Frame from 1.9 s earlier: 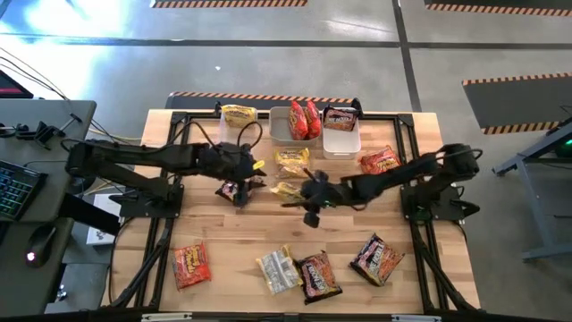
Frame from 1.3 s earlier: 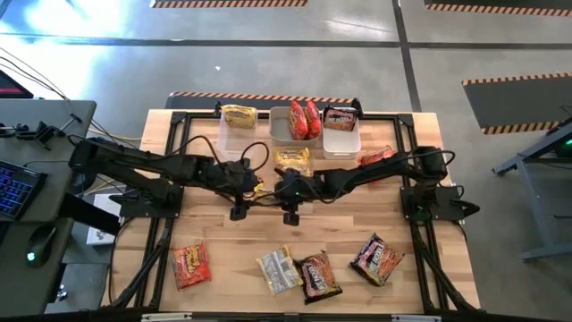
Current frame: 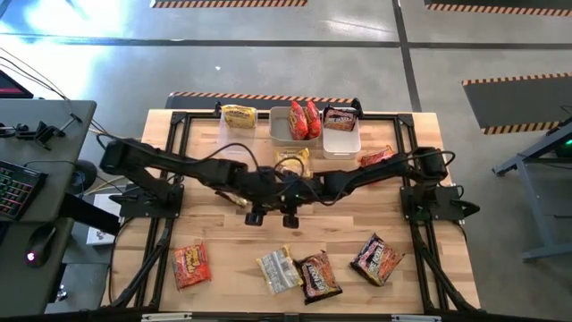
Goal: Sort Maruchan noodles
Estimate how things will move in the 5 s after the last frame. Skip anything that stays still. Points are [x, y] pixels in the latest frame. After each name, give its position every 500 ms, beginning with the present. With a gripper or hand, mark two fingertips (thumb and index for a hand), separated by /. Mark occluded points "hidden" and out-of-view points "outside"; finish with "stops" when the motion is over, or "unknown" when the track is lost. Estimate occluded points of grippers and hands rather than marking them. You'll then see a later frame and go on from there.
yellow noodle packet: [266, 193] [266, 193] [266, 193] [267, 193] [268, 193] [264, 183] [254, 158] [243, 131] [240, 123] stops
robot's left gripper: [275, 196]/[272, 209] [271, 196]/[269, 203] [268, 194]/[265, 208] [268, 194]/[265, 206] [266, 195]/[265, 201] [264, 192]/[263, 197] [255, 176]/[254, 181] [240, 125]/[239, 130] [239, 113]/[239, 117] stops
robot's right gripper: [272, 205]/[272, 200] [272, 205]/[272, 199] [273, 205]/[273, 199] [272, 205]/[273, 199] [272, 205]/[272, 199] [276, 199]/[277, 186] [292, 203]/[292, 200] stops

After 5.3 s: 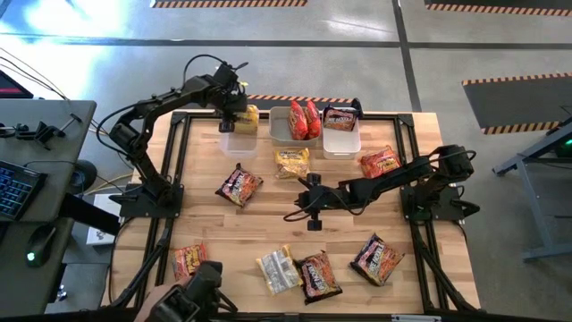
black noodle packet: [318, 276] [318, 276] [318, 276] [318, 276] [318, 276] [318, 276] [318, 276] [318, 276] [310, 255] [302, 230] [299, 220]
white and yellow noodle packet: [279, 270] [279, 270] [279, 270] [279, 270] [279, 270] [279, 270] [279, 270] [279, 270] [272, 263] [265, 253] [265, 254]
robot's left gripper: [239, 111]/[238, 119] [236, 106]/[236, 114] [240, 110]/[240, 117] [258, 161]/[257, 164] [263, 195]/[262, 197] [261, 201]/[261, 202] [261, 202]/[261, 204] [262, 201]/[261, 202] [263, 197]/[262, 203] [266, 202]/[264, 212] [284, 214]/[283, 226]
robot's right gripper: [295, 203]/[295, 203] [295, 203]/[295, 203] [294, 207]/[294, 207] [307, 204]/[307, 204] [314, 209]/[314, 209] [314, 251]/[312, 240] [305, 271]/[302, 260] [302, 267]/[302, 266] [298, 237]/[298, 237] [300, 215]/[300, 215] [304, 211]/[304, 211]

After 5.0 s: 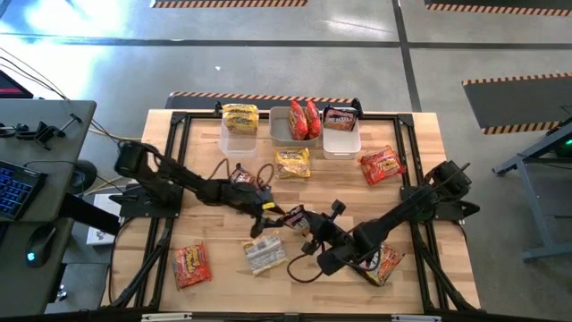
black noodle packet: [299, 220] [307, 218] [308, 219] [312, 220] [315, 220] [314, 218] [313, 218] [312, 219] [310, 221] [314, 208] [335, 144]
white and yellow noodle packet: [265, 254] [265, 253] [265, 254] [264, 255] [265, 250] [265, 244] stops
robot's left gripper: [284, 214]/[283, 226] [287, 220]/[285, 228] [289, 215]/[288, 227] [295, 222]/[294, 229] [298, 219]/[298, 219] [299, 211]/[299, 211] [300, 212]/[300, 212] [300, 209]/[300, 209] [300, 204]/[300, 204] [284, 196]/[284, 200] [265, 188]/[265, 190]
robot's right gripper: [304, 211]/[304, 211] [303, 211]/[303, 211] [301, 209]/[301, 209] [303, 216]/[303, 216] [317, 225]/[317, 225] [317, 221]/[317, 211] [315, 215]/[313, 201] [313, 229]/[312, 216] [310, 227]/[311, 221] [311, 224]/[311, 219] [333, 150]/[333, 145]

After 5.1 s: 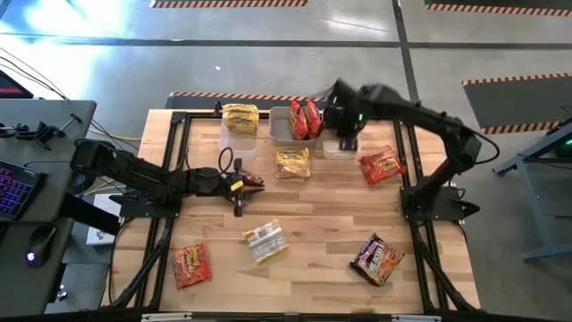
black noodle packet: [340, 131] [340, 118] [340, 119] [341, 118] [341, 120] stops
hand on the right: outside [378, 308]/[384, 293] [374, 301]/[380, 285] [374, 301]/[381, 285] [372, 299]/[379, 283] [369, 297]/[376, 281] [371, 298]/[379, 282] [378, 301]/[388, 286] [383, 301]/[394, 287] [387, 299]/[399, 284] [392, 296]/[404, 281]
robot's left gripper: [265, 187]/[265, 189] [263, 176]/[263, 178] stops
robot's right gripper: [337, 136]/[337, 131] [339, 124]/[338, 119] [340, 124]/[339, 120] [343, 120]/[342, 116] [342, 123]/[342, 119] [341, 125]/[340, 122] [342, 124]/[342, 116] [350, 119]/[352, 113] [349, 118]/[349, 118] [351, 116]/[351, 116] [355, 109]/[355, 109]

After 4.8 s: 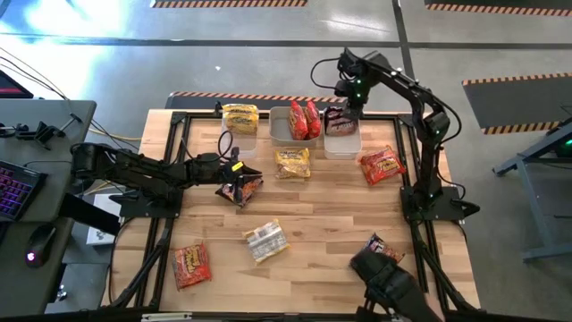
yellow noodle packet: [292, 163] [292, 163] [292, 163] [292, 163] [292, 163] [292, 163] [292, 163] [292, 163] [292, 163] [293, 180] [297, 195]
hand on the right: [391, 297]/[403, 283] [393, 296]/[405, 281] [393, 297]/[406, 283] [390, 304]/[401, 291] [385, 315]/[396, 302] outside outside outside outside outside outside
robot's left gripper: [262, 174]/[262, 176] [262, 175]/[262, 176] [262, 175]/[262, 177] [262, 175]/[262, 177] [262, 175]/[262, 177] [261, 179]/[261, 181] [265, 178]/[265, 181] [280, 174]/[282, 182] [281, 173]/[283, 179] [284, 192]/[284, 192] [284, 204]/[284, 206]
robot's right gripper: [353, 113]/[353, 113] [354, 109]/[354, 109] [354, 111]/[354, 111] [353, 122]/[353, 122] [347, 116]/[347, 115] [334, 125]/[334, 124] [322, 149]/[322, 149] [321, 162]/[321, 161] [320, 164]/[320, 164] [320, 168]/[320, 167] [320, 180]/[322, 173]

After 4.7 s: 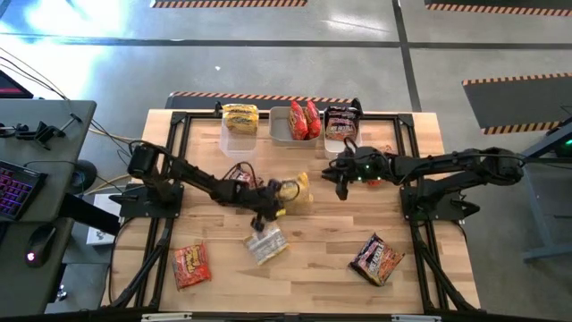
yellow noodle packet: [293, 191] [300, 198] [303, 201] [300, 201] [295, 203] [288, 205] [282, 203] [282, 203] [278, 199] [260, 162] [247, 136]
robot's left gripper: [283, 209]/[283, 209] [284, 196]/[284, 198] [285, 194]/[284, 199] [286, 188]/[286, 193] [287, 185]/[286, 190] [287, 182]/[285, 192] [280, 187]/[277, 200] [280, 194]/[277, 205] [277, 195]/[276, 199] [257, 163]/[256, 169] [235, 123]/[235, 129]
robot's right gripper: [321, 176]/[322, 172] [320, 180]/[322, 172] [325, 195]/[332, 190] [310, 203]/[318, 202] [307, 197]/[308, 196] [292, 197]/[292, 197] [285, 195]/[285, 195] [284, 195]/[284, 195] [284, 196]/[284, 193] [284, 202]/[286, 193] [285, 201]/[286, 195]

